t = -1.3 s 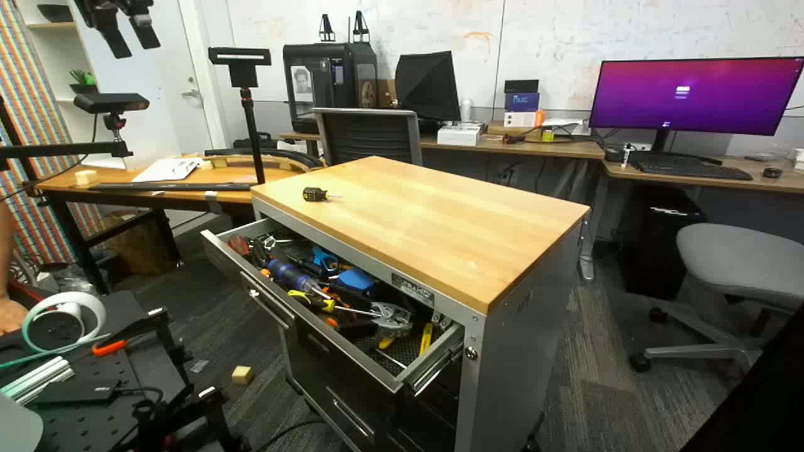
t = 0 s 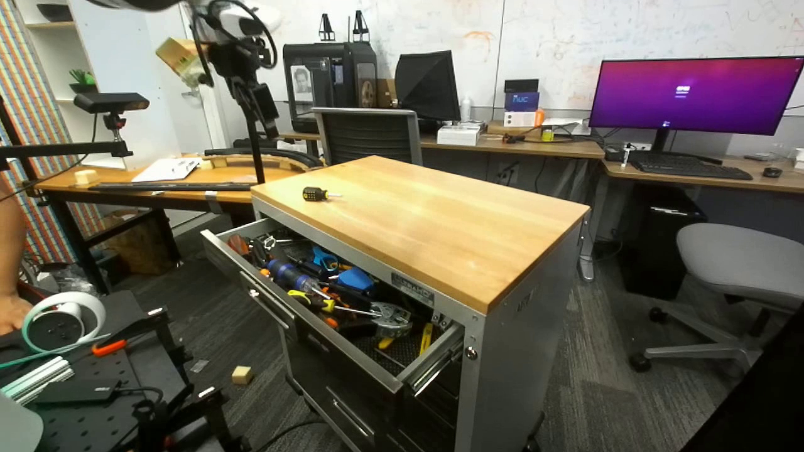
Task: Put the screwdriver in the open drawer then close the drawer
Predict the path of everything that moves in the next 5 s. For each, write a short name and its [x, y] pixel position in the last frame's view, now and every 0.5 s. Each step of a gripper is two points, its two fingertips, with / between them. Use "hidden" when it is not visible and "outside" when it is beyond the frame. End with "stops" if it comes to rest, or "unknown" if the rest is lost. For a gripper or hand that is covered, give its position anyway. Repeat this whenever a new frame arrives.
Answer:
stubby black and yellow screwdriver: [319, 195] [319, 195] [319, 195] [318, 195] [318, 195] [284, 198] [269, 209] [275, 225] [284, 240] [289, 243] [297, 244]
gripper: [273, 137]/[253, 123] [304, 174]/[289, 157] [322, 189]/[315, 173] [311, 199]/[312, 189] [312, 199]/[314, 191] [279, 202]/[278, 195] [262, 214]/[259, 206] [265, 226]/[260, 209] [221, 278]/[230, 254] [211, 286]/[212, 277] [249, 279]/[249, 279]

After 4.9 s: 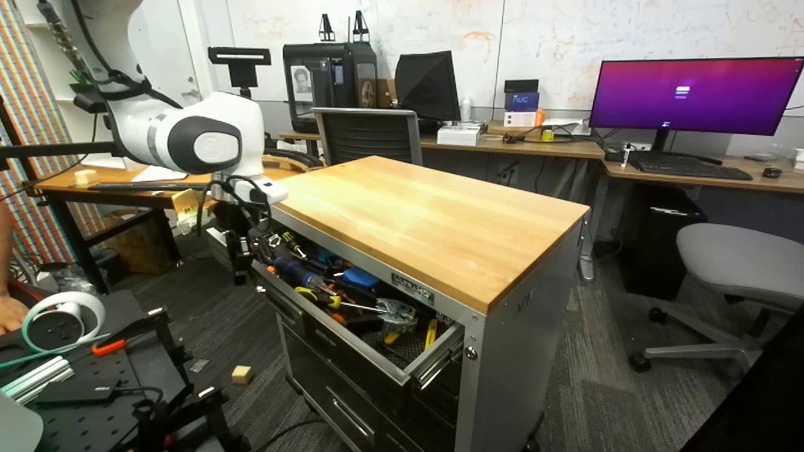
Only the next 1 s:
black and silver tool drawer: [338, 298] [353, 288] [358, 281]
gripper: [240, 284]/[240, 284] [270, 258]/[270, 258] [291, 242]/[291, 242]

